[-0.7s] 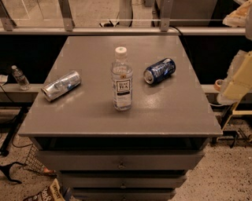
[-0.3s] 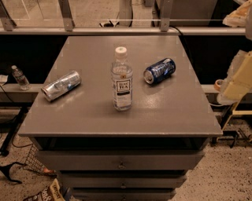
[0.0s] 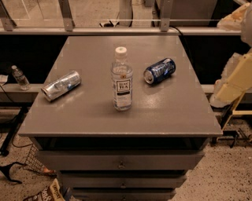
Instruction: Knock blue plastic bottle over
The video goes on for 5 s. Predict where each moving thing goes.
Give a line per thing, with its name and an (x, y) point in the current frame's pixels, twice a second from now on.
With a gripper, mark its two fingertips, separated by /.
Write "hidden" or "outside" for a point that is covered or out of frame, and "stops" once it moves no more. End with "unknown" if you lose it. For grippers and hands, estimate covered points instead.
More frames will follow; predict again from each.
robot gripper: (213, 103)/(218, 26) (190, 108)/(203, 43) (180, 109)/(196, 48) (171, 106)/(191, 47) (155, 104)/(181, 51) (143, 105)/(169, 56) (131, 107)/(159, 61) (124, 104)/(153, 61) (117, 102)/(147, 60) (116, 95)/(142, 61) (117, 84)/(129, 66)

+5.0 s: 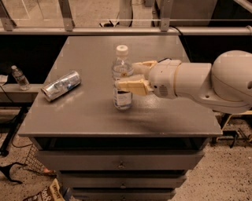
clear plastic tea bottle: (122, 79) (119, 76) (117, 72) (121, 67) (125, 62) (124, 66) (120, 73) (122, 74) (119, 67) (115, 57) (111, 49)
blue soda can: (159, 71) (159, 71) (159, 71) (159, 71) (159, 71) (159, 71) (160, 70) (160, 67) stops
robot gripper: (117, 84)/(129, 66) (114, 81)/(126, 64) (111, 79)/(123, 62) (115, 73)/(125, 56) (120, 67)/(127, 50) (118, 70)/(123, 53) (120, 89)/(122, 65) (131, 107)/(128, 72) (135, 113)/(130, 73) (139, 105)/(133, 68) (148, 85)/(141, 54)

